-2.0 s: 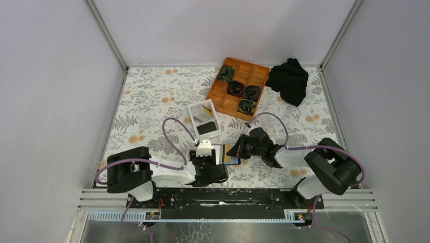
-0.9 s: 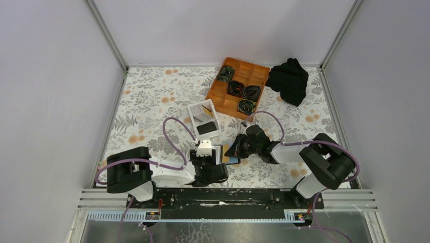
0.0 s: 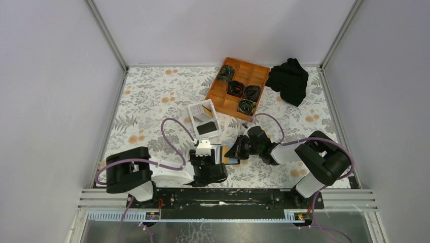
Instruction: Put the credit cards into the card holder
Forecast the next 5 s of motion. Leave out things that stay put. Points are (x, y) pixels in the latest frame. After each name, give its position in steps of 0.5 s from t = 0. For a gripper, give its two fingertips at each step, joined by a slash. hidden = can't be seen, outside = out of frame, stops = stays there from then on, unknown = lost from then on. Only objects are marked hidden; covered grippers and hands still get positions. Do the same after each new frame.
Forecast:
gold credit card with black stripe: (226, 155) (226, 157) (227, 159) (227, 158) (227, 156) (227, 154) (227, 152) (233, 148) (235, 148) stops
robot's right gripper: (225, 156)/(225, 156) (226, 157)/(226, 157) (226, 160)/(226, 160) (226, 159)/(226, 159) (227, 156)/(227, 156) (227, 154)/(227, 154) (227, 152)/(227, 152) (233, 149)/(233, 149) (235, 148)/(235, 148) (236, 149)/(236, 149) (237, 145)/(237, 145)

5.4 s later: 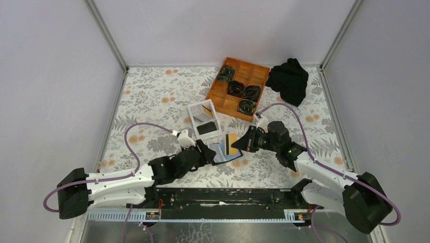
gold credit card with black stripe: (232, 144) (229, 147) (225, 150) (223, 152) (222, 152) (221, 153) (220, 153) (219, 147) (228, 144) (222, 149) (218, 153)
robot's left gripper: (207, 154)/(215, 152) (212, 152)/(219, 151) (215, 149)/(220, 148) (216, 150)/(219, 148) (220, 152)/(221, 152) (219, 152)/(219, 152) (218, 151)/(218, 151) (219, 146)/(219, 146) (229, 143)/(229, 143) (222, 149)/(222, 149) (217, 152)/(217, 152)
robot's right gripper: (232, 145)/(232, 145) (230, 150)/(230, 150) (227, 151)/(227, 151) (223, 153)/(223, 153) (222, 154)/(222, 154) (221, 154)/(221, 154) (221, 154)/(222, 156) (227, 152)/(229, 153) (234, 151)/(237, 151) stops

